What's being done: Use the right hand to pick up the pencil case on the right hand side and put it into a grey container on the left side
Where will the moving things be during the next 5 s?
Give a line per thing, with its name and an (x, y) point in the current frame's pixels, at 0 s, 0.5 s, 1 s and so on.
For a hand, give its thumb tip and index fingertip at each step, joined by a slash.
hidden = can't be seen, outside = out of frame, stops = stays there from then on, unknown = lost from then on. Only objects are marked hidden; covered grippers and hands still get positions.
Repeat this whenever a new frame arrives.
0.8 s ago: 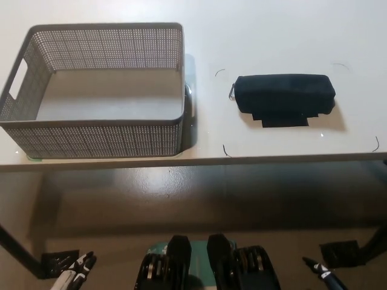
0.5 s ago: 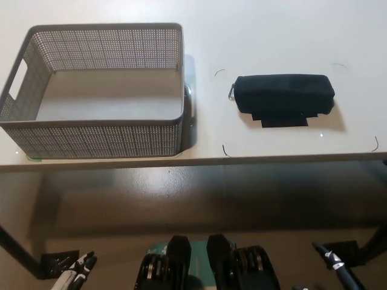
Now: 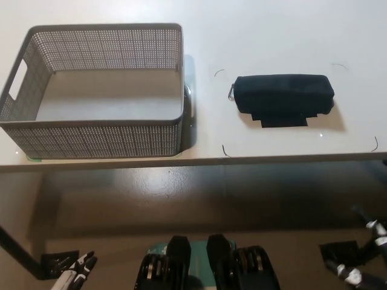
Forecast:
left hand: (96, 258)/(94, 252) (93, 256)/(91, 248) (93, 259)/(91, 252) (93, 265)/(90, 257) (93, 268)/(91, 260) (96, 266)/(93, 257) (97, 265)/(93, 256) (98, 262)/(96, 252) (101, 259)/(98, 247) (104, 257)/(101, 245) (105, 258)/(103, 245)
right hand: (326, 263)/(353, 208) (365, 195)/(383, 161) (317, 125)/(331, 76) (280, 81)/(291, 26) (271, 69)/(279, 22) (269, 56)/(274, 11) (270, 79)/(271, 33) (261, 101)/(267, 58) (254, 118)/(265, 77) (259, 118)/(265, 78) (265, 109)/(266, 74)

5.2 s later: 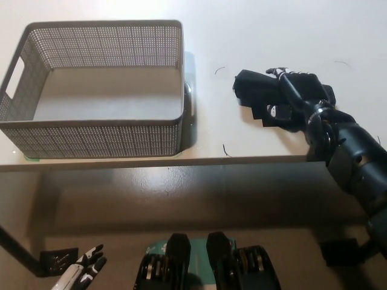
black pencil case: (284, 94) (281, 88) (245, 48) (204, 14) (135, 72) (120, 101) (123, 101) stops
left hand: (106, 259)/(103, 245) (106, 260)/(103, 246) (106, 261)/(103, 247) (106, 261)/(102, 248) (113, 263)/(108, 250) (125, 260)/(119, 244) (128, 256)/(123, 239) (127, 260)/(121, 245) (123, 268)/(117, 256) (115, 277)/(108, 269) (104, 269)/(99, 264)
right hand: (264, 108)/(266, 71) (261, 93)/(262, 58) (232, 31)/(232, 8) (209, 0)/(209, 0) (111, 0)/(110, 0) (85, 8)/(88, 0) (103, 31)/(115, 0) (160, 58)/(180, 6) (240, 141)/(265, 78) (310, 255)/(337, 218) (316, 289)/(334, 270)

